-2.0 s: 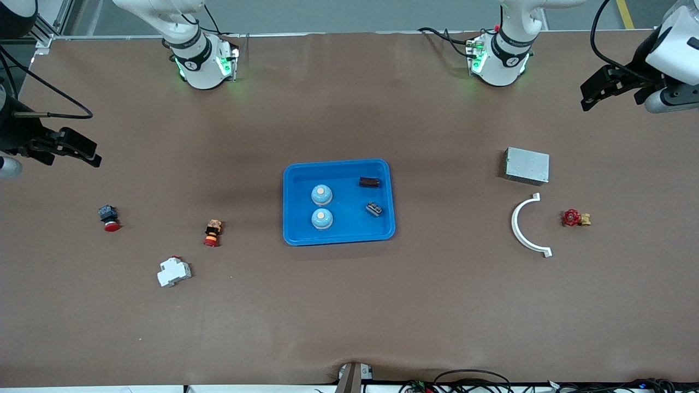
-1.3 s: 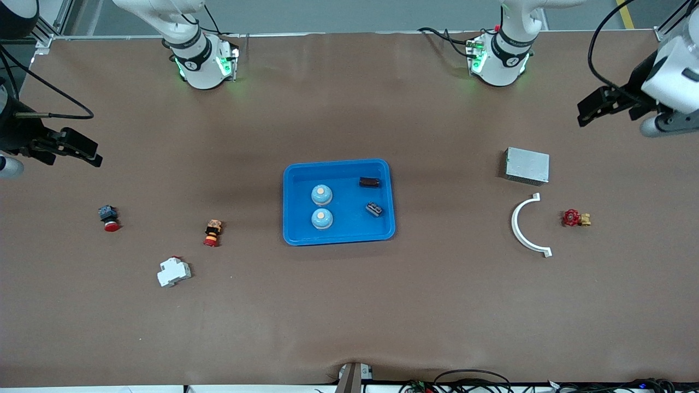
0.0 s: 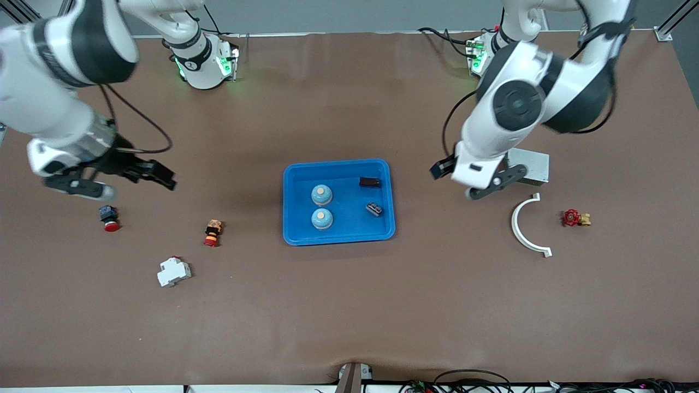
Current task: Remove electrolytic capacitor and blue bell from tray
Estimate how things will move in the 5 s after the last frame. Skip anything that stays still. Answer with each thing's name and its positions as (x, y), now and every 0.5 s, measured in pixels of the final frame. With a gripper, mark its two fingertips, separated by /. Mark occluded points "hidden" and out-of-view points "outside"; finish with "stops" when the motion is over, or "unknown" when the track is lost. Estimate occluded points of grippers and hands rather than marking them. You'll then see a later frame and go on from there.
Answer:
blue bell: (321, 194) (321, 194) (321, 194) (321, 194) (321, 194) (321, 194) (321, 194) (321, 194) (321, 194) (311, 195) (276, 200)
robot's left gripper: (442, 173)/(474, 157) (393, 208)/(413, 188) (368, 213)/(380, 197) (367, 217)/(378, 201) (369, 218)/(375, 210) (409, 224)/(414, 215) (467, 220)/(473, 211) (473, 210)/(479, 202) (469, 207)/(474, 199) (480, 216)/(487, 205) (473, 227)/(489, 204)
robot's right gripper: (139, 180)/(172, 186) (222, 173)/(250, 184) (260, 182)/(286, 194) (288, 185)/(312, 198) (306, 187)/(330, 199) (310, 184)/(334, 196) (310, 186)/(334, 198) (311, 188)/(335, 200) (310, 190)/(332, 201) (313, 193)/(329, 201) (312, 196)/(328, 204)

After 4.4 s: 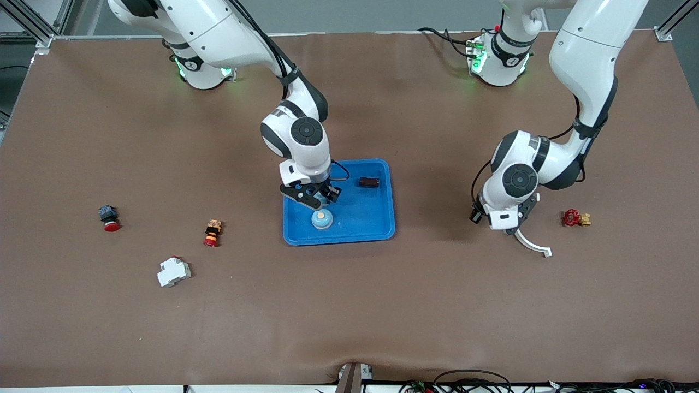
blue bell: (321, 194) (286, 198) (252, 202) (215, 206) (188, 203) (190, 197) (193, 195) stops
robot's left gripper: (476, 212)/(482, 204) (477, 227)/(492, 205) (442, 222)/(457, 196) (380, 211)/(388, 184) (366, 201)/(372, 175) (366, 200)/(369, 181) (366, 206)/(368, 197) (402, 222)/(404, 212) (467, 235)/(472, 226) (518, 243)/(525, 235) (537, 236)/(544, 229)
robot's right gripper: (313, 193)/(329, 201) (314, 195)/(330, 203) (291, 196)/(310, 203) (204, 205)/(226, 207) (179, 204)/(199, 202) (176, 199)/(195, 197) (182, 196)/(199, 194) (186, 198)/(203, 196) (178, 197)/(204, 195) (160, 189)/(190, 189) (207, 189)/(239, 197)

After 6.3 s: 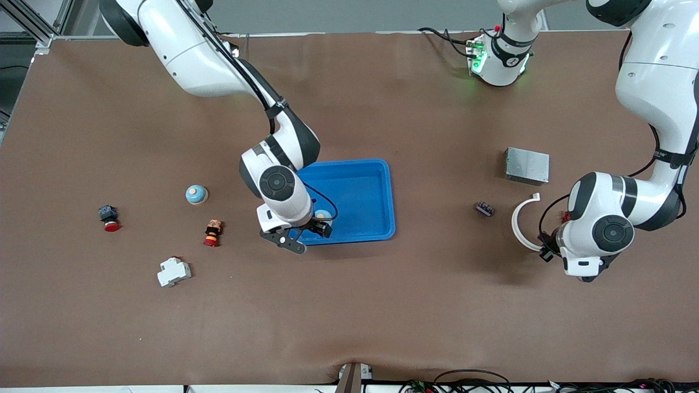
blue bell: (321, 219) (321, 219) hidden hidden hidden hidden hidden hidden hidden (168, 239) (146, 249)
robot's left gripper: (547, 247)/(554, 239) (551, 254)/(558, 246) (551, 255)/(558, 247) (552, 258)/(558, 251) (547, 258)/(554, 250) (548, 259)/(556, 252) (560, 257)/(569, 251) (559, 237)/(567, 231) (554, 234)/(564, 228) (567, 253)/(597, 237) (586, 223)/(626, 211)
robot's right gripper: (296, 222)/(322, 234) (301, 225)/(327, 236) (306, 220)/(332, 230) (311, 216)/(337, 225) (309, 215)/(335, 225) (313, 217)/(331, 224) (304, 206)/(321, 214) (256, 214)/(277, 219) (203, 221)/(225, 221) (156, 240)/(178, 235) (124, 253)/(144, 244)

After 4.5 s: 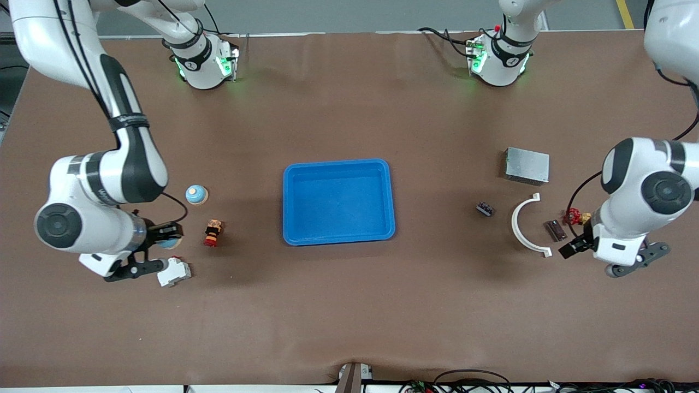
blue bell: (168, 239) (146, 249) (128, 257) stops
robot's left gripper: (567, 253)/(596, 237) (586, 223)/(626, 212) (603, 185)/(651, 182) (616, 153)/(666, 151) (591, 138)/(642, 137) (583, 121)/(634, 119) (585, 116)/(633, 113) (589, 114)/(637, 111) stops
robot's right gripper: (156, 240)/(178, 235) (125, 253)/(145, 244) (115, 263)/(134, 253) (118, 262)/(137, 252) (119, 261)/(138, 252) (120, 261)/(138, 251) (110, 262)/(138, 248) (106, 249)/(138, 241) (102, 232)/(134, 229) (81, 220)/(117, 221) (56, 205)/(98, 207)

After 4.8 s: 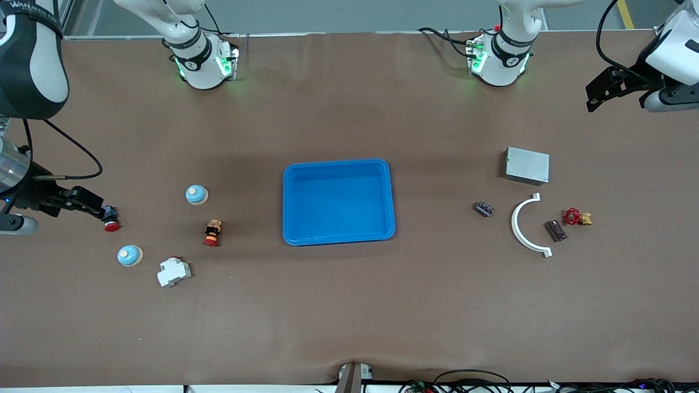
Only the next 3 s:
robot's right gripper: (60, 212)/(101, 214) (54, 196)/(95, 200) (42, 189)/(86, 193) (38, 182)/(82, 186) (48, 170)/(92, 171) (44, 165)/(88, 166) (51, 163)/(95, 163)

